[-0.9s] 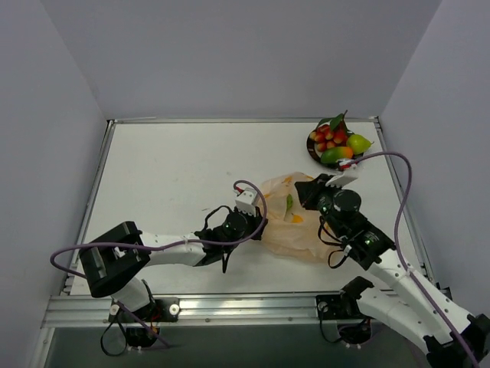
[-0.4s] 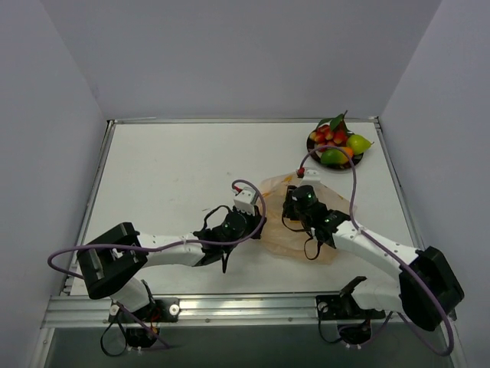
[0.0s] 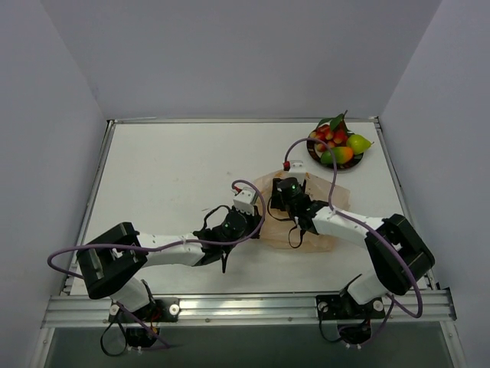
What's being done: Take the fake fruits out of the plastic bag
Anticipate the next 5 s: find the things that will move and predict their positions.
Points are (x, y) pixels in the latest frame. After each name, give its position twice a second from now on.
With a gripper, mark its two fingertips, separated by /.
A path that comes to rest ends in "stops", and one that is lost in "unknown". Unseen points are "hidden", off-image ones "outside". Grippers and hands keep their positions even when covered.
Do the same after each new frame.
translucent orange plastic bag: (301, 211) (296, 205) (289, 199) (286, 198) (281, 197) (274, 198) (272, 199) (274, 200) stops
round bumpy green fruit: hidden hidden hidden (269, 187) (275, 185) (287, 160) (325, 154) (338, 155) (343, 156) (347, 155) (349, 156)
left gripper: (261, 219)/(263, 222) (260, 219)/(261, 222) (260, 219)/(261, 222) (258, 217)/(260, 220) (253, 213)/(255, 216) (243, 214)/(245, 217) (240, 215)/(242, 218) (243, 217)/(245, 220) stops
right gripper: (274, 186)/(274, 205) (270, 176)/(271, 199) (257, 172)/(265, 196) (258, 173)/(266, 196) (265, 179)/(273, 195) (278, 156)/(288, 171) (316, 148)/(324, 163) (338, 147)/(338, 163) (345, 146)/(343, 163) stops

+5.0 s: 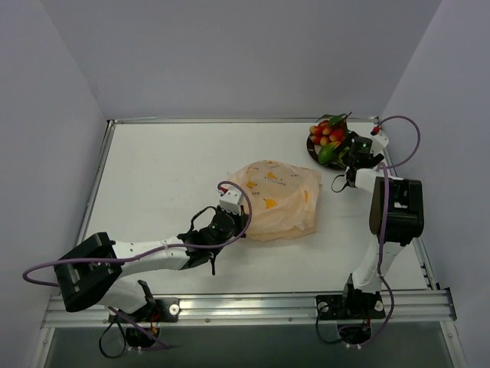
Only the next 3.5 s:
translucent orange plastic bag: (276, 201) (279, 204) (280, 204) (285, 206) (313, 208) (338, 222) stops
left gripper: (246, 217)/(247, 220) (249, 220)/(250, 223) (250, 221)/(251, 224) (254, 223)/(256, 226) (280, 220)/(281, 223) (303, 224)/(305, 228) (297, 189)/(304, 197) (211, 176)/(225, 180)
right gripper: (345, 144)/(345, 163) (347, 146)/(354, 165) (353, 147)/(354, 163) (348, 151)/(357, 165) (355, 140)/(364, 158) (356, 129)/(366, 156) (360, 125)/(373, 157) (358, 127)/(371, 162)

